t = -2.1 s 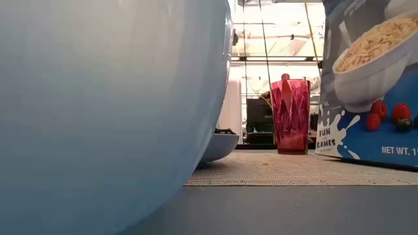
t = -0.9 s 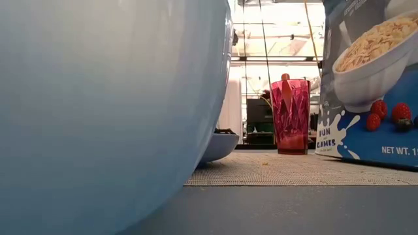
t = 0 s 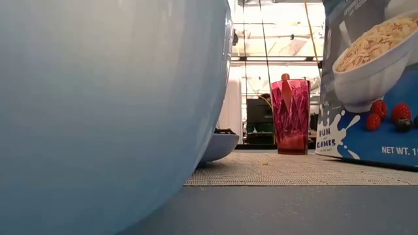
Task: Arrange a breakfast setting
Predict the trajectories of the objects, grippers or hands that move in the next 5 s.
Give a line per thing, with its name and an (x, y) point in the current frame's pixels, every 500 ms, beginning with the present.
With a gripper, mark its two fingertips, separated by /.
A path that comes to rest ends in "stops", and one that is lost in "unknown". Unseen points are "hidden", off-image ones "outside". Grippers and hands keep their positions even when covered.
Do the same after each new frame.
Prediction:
light blue bowl: (101, 104) (101, 104) (101, 104) (101, 104) (101, 104) (101, 104) (101, 104) (101, 104) (101, 104) (109, 105) (123, 106)

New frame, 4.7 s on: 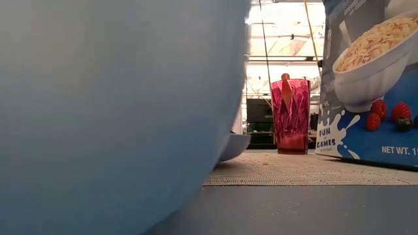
light blue bowl: (114, 106) (128, 106) (170, 88) (212, 71) (245, 65) (243, 107) (242, 127) (241, 134) stops
left gripper: outside outside outside outside (209, 73)/(215, 70) (211, 108)/(217, 105) (212, 125)/(218, 123) (210, 129)/(222, 127) (214, 117)/(226, 114) (217, 65)/(227, 58) outside

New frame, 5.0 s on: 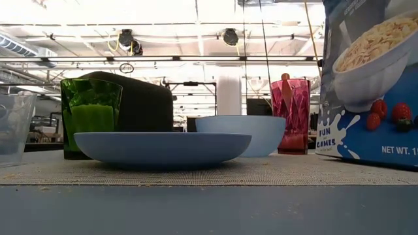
blue frosted flakes cereal bag: (372, 82) (372, 82) (372, 82) (372, 82) (371, 82) (368, 83) (362, 83) (359, 77) (349, 60) (331, 36) (313, 13)
left gripper: outside outside outside outside outside outside (322, 16)/(329, 13) (307, 13)/(315, 7) (300, 8)/(308, 3) outside outside

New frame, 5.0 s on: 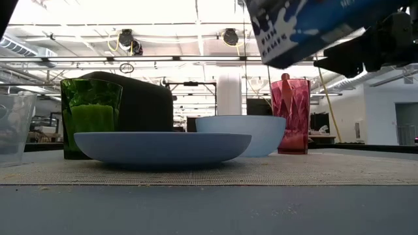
blue frosted flakes cereal bag: (313, 13) (303, 11) (293, 9) (283, 7) (283, 8) (283, 8) (285, 7) (288, 7) (286, 6) (285, 5) (290, 5)
right gripper: (313, 63)/(324, 52) (312, 50)/(322, 37) (310, 38)/(320, 21) (308, 25)/(319, 5) (307, 26)/(319, 4) (306, 29)/(322, 2) (307, 27)/(321, 0) (308, 21)/(319, 0) (307, 12)/(316, 0) (305, 3)/(313, 0) outside

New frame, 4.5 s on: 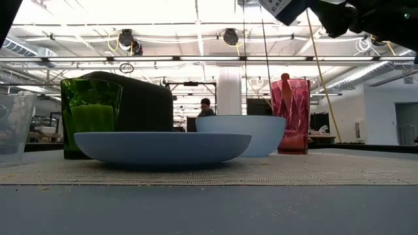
blue frosted flakes cereal bag: (285, 5) (290, 5) (295, 6) (300, 7) (302, 7) (303, 7) (298, 8) (289, 11) (279, 14) (275, 20) (277, 26)
right gripper: (305, 3)/(313, 0) outside outside outside outside outside outside outside (321, 10)/(319, 4) (321, 18)/(318, 11) (325, 23)/(322, 17)

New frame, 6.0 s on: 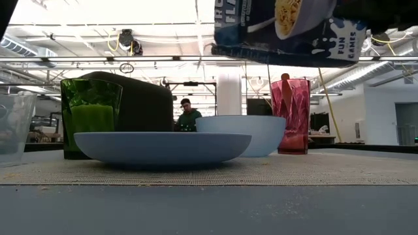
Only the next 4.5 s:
blue frosted flakes cereal bag: (286, 25) (298, 23) (307, 25) (311, 30) (311, 31) (311, 31) (313, 28) (316, 30) (317, 34) (316, 34)
right gripper: (336, 16)/(334, 11) (348, 9)/(345, 5) (358, 8)/(356, 4) (365, 9)/(362, 5) (365, 10)/(362, 6) (365, 9)/(362, 5) (367, 6)/(364, 2) stops

